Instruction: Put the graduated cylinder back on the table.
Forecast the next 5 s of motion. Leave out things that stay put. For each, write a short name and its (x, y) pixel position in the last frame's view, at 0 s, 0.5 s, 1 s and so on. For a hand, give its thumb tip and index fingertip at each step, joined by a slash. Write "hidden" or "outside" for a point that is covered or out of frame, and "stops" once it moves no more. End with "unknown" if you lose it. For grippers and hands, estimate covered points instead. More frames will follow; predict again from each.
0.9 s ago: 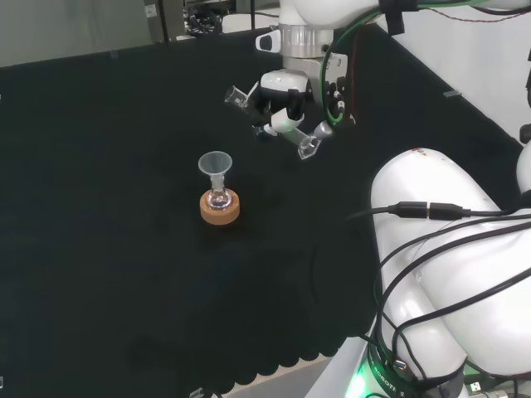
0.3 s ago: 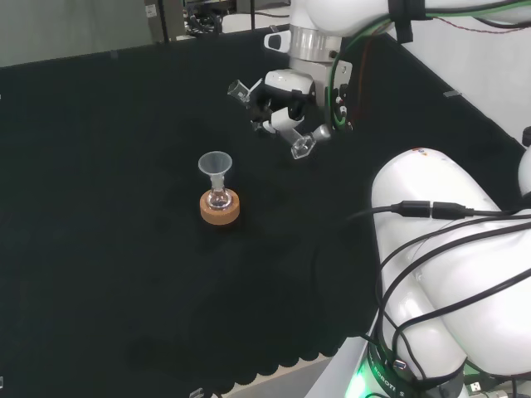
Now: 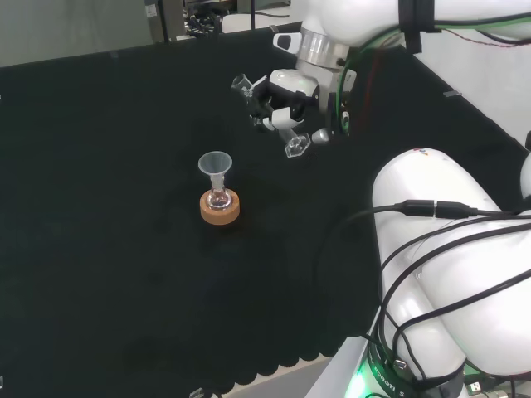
clear glass graduated cylinder: (271, 117) (270, 113) (261, 114) (261, 119) (261, 124) (260, 127) (259, 128) (261, 127) (264, 126) stops
robot hand: (254, 122)/(252, 101) (256, 114)/(254, 95) (246, 114)/(245, 98) (246, 119)/(246, 102) (247, 123)/(248, 107) (246, 127)/(246, 111) (245, 127)/(245, 112) (247, 127)/(246, 112) (249, 126)/(247, 110) (250, 124)/(248, 103) (251, 117)/(250, 91)

